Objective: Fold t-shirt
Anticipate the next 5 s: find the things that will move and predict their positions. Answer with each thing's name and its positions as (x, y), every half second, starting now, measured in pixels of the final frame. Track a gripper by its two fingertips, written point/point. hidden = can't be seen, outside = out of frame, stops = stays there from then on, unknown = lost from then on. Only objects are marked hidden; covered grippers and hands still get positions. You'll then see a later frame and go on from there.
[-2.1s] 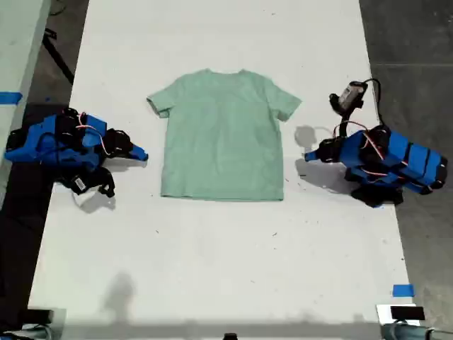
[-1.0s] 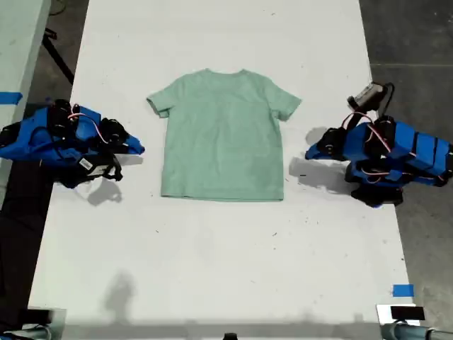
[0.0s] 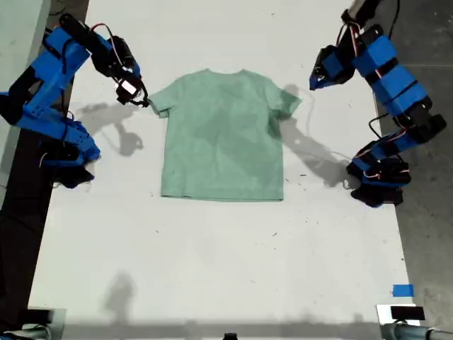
mint green t-shirt: (224, 134) (224, 134) (224, 134) (227, 133) (234, 133) (235, 134) (230, 134) (229, 135) (229, 135) (224, 132) (214, 128)
robot's left gripper: (137, 77)/(137, 77) (135, 75)/(154, 68) (140, 77)/(159, 71) (140, 79)/(159, 72) (139, 83)/(158, 77) (139, 84)/(158, 78) (141, 84)/(160, 79) (146, 85)/(165, 80) (165, 88)/(184, 85) (162, 95)/(165, 94) (159, 73)/(159, 73)
robot's right gripper: (315, 86)/(315, 86) (318, 85)/(302, 78) (309, 92)/(290, 87) (305, 104)/(292, 102) (307, 103)/(306, 103) (289, 81)/(289, 81) (258, 95)/(256, 94) (269, 85)/(252, 80) (283, 96)/(266, 92) (296, 101)/(282, 96) (298, 105)/(285, 101)

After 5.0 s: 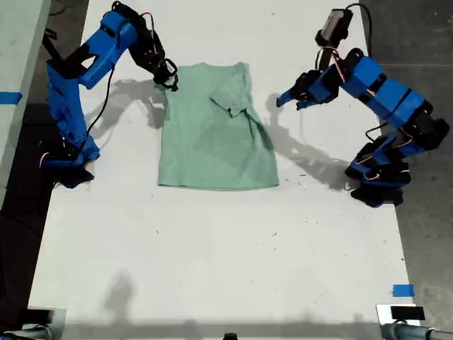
mint green t-shirt: (214, 128) (216, 130) (217, 130) (217, 130) (217, 130) (222, 132) (225, 134) (223, 135) stops
robot's left gripper: (159, 73)/(159, 73) (197, 73)/(197, 73) (212, 75)/(229, 74) (192, 98)/(210, 102) (177, 141)/(195, 148) (178, 141)/(195, 147) (174, 142)/(191, 149) (175, 142)/(191, 148) (174, 143)/(190, 148) (165, 161)/(183, 167) (161, 184)/(180, 188)
robot's right gripper: (298, 105)/(285, 101) (306, 110)/(293, 105) (312, 115)/(300, 110) (303, 135)/(293, 133) (294, 154)/(276, 153) (285, 170)/(279, 171) (292, 169)/(291, 169) (264, 166)/(263, 166) (239, 172)/(229, 172) (251, 157)/(226, 158) (253, 156)/(229, 158)

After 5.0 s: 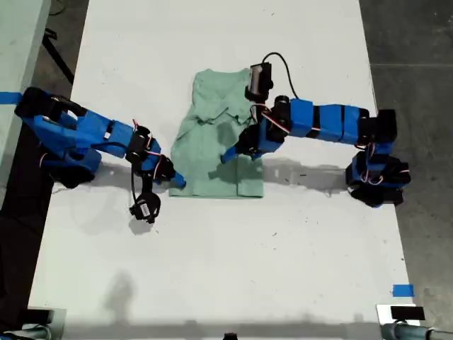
mint green t-shirt: (219, 136) (213, 137) (213, 138) (220, 141) (221, 142) (221, 142) (221, 142) (220, 143) (219, 143) (217, 148) (213, 156)
robot's left gripper: (161, 184)/(180, 188) (162, 180)/(163, 180) (172, 171)/(172, 171) (205, 194)/(207, 195) (204, 173)/(221, 183) (155, 178)/(171, 181) (168, 194)/(189, 199) (185, 201)/(206, 207) (192, 199)/(196, 200) (186, 206)/(187, 207) (184, 210)/(184, 210)
robot's right gripper: (253, 156)/(229, 158) (256, 157)/(232, 159) (259, 159)/(235, 160) (264, 158)/(240, 158) (265, 159)/(241, 159) (290, 168)/(283, 167) (283, 183)/(262, 183) (273, 192)/(252, 193) (257, 198)/(252, 198) (259, 201)/(258, 201) (254, 196)/(253, 196)

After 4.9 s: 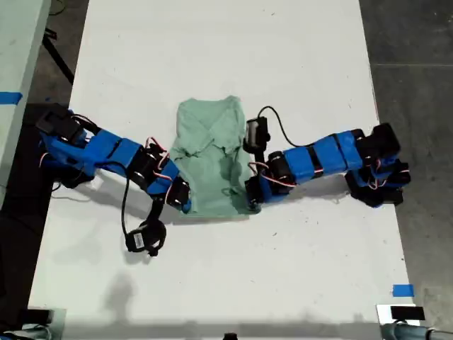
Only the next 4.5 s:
mint green t-shirt: (213, 161) (211, 139) (207, 133) (207, 130) stops
robot's left gripper: (182, 214)/(182, 215) (197, 152)/(198, 152) (189, 111)/(189, 111) (167, 76)/(184, 68) (144, 104)/(152, 98) (143, 138)/(143, 138) (143, 147)/(144, 147) (141, 151)/(143, 149) stops
robot's right gripper: (257, 203)/(256, 203) (239, 135)/(238, 135) (234, 116)/(233, 116) (256, 82)/(237, 76) (303, 99)/(296, 96) (281, 146)/(281, 146) (222, 141)/(221, 141) (235, 87)/(235, 87) (263, 70)/(263, 70) (314, 139)/(314, 139)

